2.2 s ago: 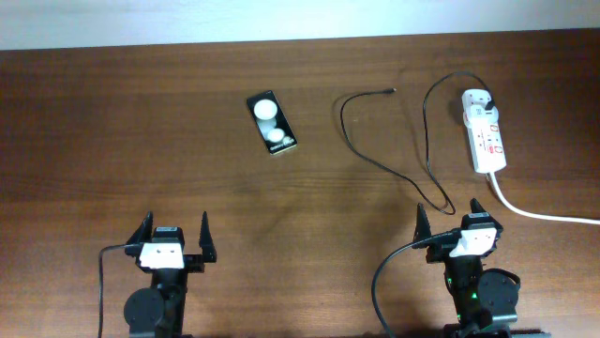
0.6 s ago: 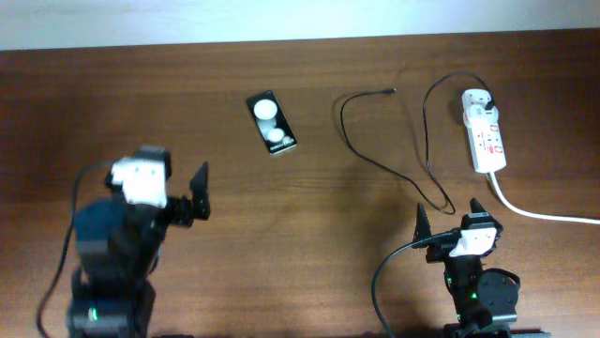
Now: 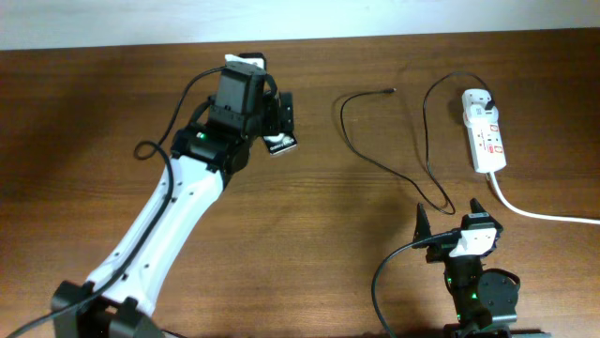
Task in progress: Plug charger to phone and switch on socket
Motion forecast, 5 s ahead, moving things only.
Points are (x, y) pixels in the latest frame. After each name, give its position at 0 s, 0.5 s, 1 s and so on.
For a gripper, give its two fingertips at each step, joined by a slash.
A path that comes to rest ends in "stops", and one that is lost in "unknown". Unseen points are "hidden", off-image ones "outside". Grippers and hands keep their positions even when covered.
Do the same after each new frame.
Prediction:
black smartphone: (272, 122) (272, 122) (272, 122) (272, 122) (270, 132) (271, 139) (270, 144) (265, 124) (246, 79) (258, 94) (260, 147)
robot's left gripper: (236, 103)/(284, 101) (239, 100)/(279, 84) (253, 125)/(289, 110) (254, 129)/(290, 115) (259, 135)/(287, 128) (259, 146)/(291, 140) (262, 147)/(289, 142) (250, 124)/(280, 120) (222, 73)/(262, 67) (236, 83)/(274, 77) (256, 169)/(287, 162)

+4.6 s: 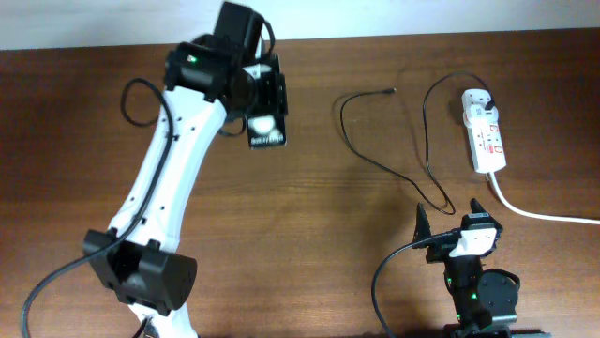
black smartphone: (265, 105) (259, 157) (237, 205) (275, 199) (306, 171) (304, 165) (305, 166) (305, 166) (309, 162) (330, 165) (351, 168)
robot's left gripper: (247, 104)/(281, 97) (254, 178)/(285, 171) (212, 207)/(250, 202) (277, 211)/(299, 198) (300, 183)/(302, 153) (301, 181)/(302, 150) (301, 182)/(302, 150) (301, 181)/(303, 151) (297, 172)/(299, 143) (297, 172)/(299, 143) (275, 163)/(277, 138)
robot's right gripper: (421, 205)/(472, 201) (422, 205)/(472, 201) (421, 205)/(472, 201) (422, 205)/(472, 201) (421, 205)/(472, 201) (421, 205)/(472, 201) (421, 200)/(427, 212) (403, 218)/(428, 214) (295, 203)/(345, 189) (288, 175)/(307, 169) (333, 180)/(334, 179)

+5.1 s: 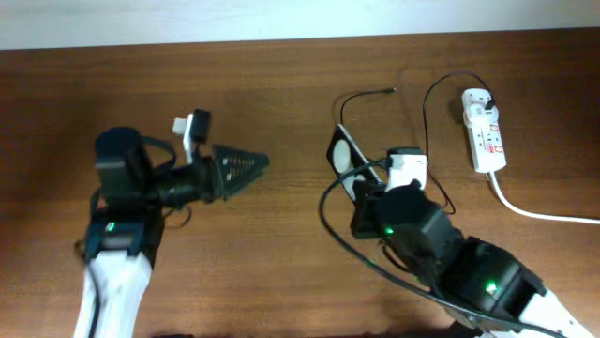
black smartphone: (355, 169) (315, 178) (280, 188) (275, 190) (274, 188) (260, 188) (239, 159) (258, 163) (280, 179) stops
black charger cable: (417, 144) (417, 144) (417, 144) (417, 144) (417, 144) (417, 144) (417, 144) (417, 144) (417, 144) (420, 148) (425, 161)
robot's left gripper: (263, 163)/(266, 149) (174, 266)/(213, 247) (245, 215)/(249, 185) (280, 203)/(277, 175) (278, 191)/(277, 183) (266, 192)/(266, 191) (240, 160)/(241, 160) (262, 157)/(263, 156) (284, 177)/(284, 176) (283, 183)/(283, 183) (283, 183)/(283, 183)
robot's right gripper: (357, 184)/(357, 184) (302, 200)/(302, 200) (289, 194)/(289, 194) (284, 199)/(284, 200) (284, 197)/(284, 198) (291, 207)/(297, 221) (310, 214)/(342, 236) (355, 184)/(394, 205) (353, 82)/(387, 100) (352, 86)/(365, 101) (376, 169)/(377, 169)

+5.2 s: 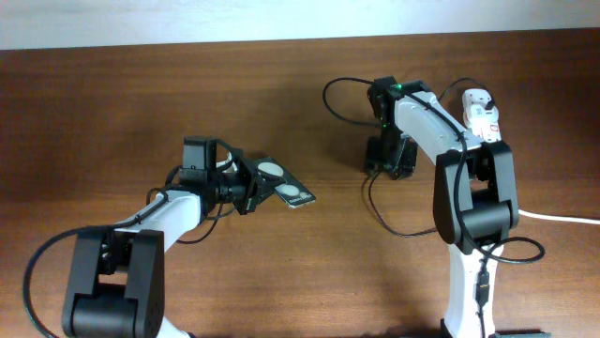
black smartphone: (279, 182) (279, 182) (286, 167) (298, 150) (304, 151) (303, 154) (298, 152) (294, 150) (293, 150) (296, 152) (295, 155)
black charger cable: (427, 175) (428, 176) (436, 175) (426, 184) (409, 193) (405, 193) stops
robot's left gripper: (283, 183)/(283, 183) (283, 183)/(283, 183) (284, 183)/(284, 182) (296, 155)/(296, 154) (306, 153)/(306, 153) (307, 161)/(307, 161) (299, 156)/(299, 156) (294, 155)/(294, 155) (294, 155)/(294, 155) (296, 157)/(296, 156) (296, 160)/(296, 160)
robot's right gripper: (374, 175)/(397, 179) (373, 164)/(388, 169) (371, 174)/(372, 174) (374, 225)/(374, 225) (316, 241)/(316, 241) (318, 242)/(318, 242) (318, 241)/(318, 241) (312, 236)/(313, 236) stops

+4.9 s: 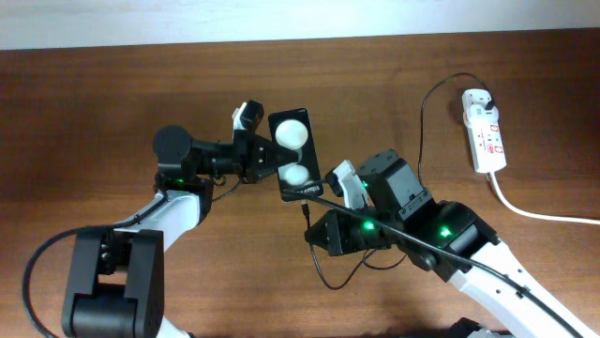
black smartphone: (295, 155) (295, 155) (294, 146) (299, 154) (303, 161) (343, 136) (332, 163) (328, 172) (322, 169) stops
black charger cable: (402, 193) (401, 193) (395, 186) (398, 188) (401, 190) (426, 181) (422, 192) stops
robot's left gripper: (296, 160)/(296, 159) (296, 161)/(296, 160) (297, 153)/(296, 153) (303, 168)/(303, 168) (304, 172)/(304, 172) (344, 129)/(344, 129) (333, 164)/(334, 164) (317, 173)/(345, 170) (272, 165)/(299, 153) (172, 166)/(221, 164) (119, 311)/(187, 316)
robot's right gripper: (308, 237)/(308, 236) (307, 236)/(307, 236) (303, 222)/(303, 222) (307, 219)/(312, 218) (304, 228)/(328, 218) (445, 286)/(493, 254) (430, 269)/(480, 246) (424, 269)/(474, 247) (426, 278)/(476, 257) (392, 241)/(439, 226) (465, 185)/(466, 186)

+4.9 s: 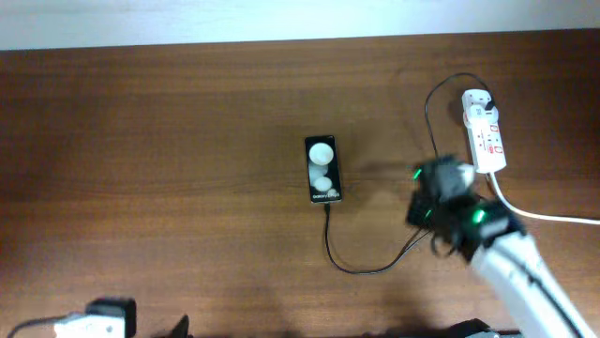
robot's left gripper: (120, 305)/(187, 309) outside outside outside outside outside outside outside outside outside outside
robot's right gripper: (426, 211)/(430, 212) (536, 133)/(537, 134) (533, 118)/(533, 119) (507, 122)/(507, 122) (494, 127)/(494, 127) (494, 123)/(494, 123) (493, 128)/(493, 128) (504, 134)/(504, 135) (491, 129)/(491, 129) (546, 108)/(546, 108) outside

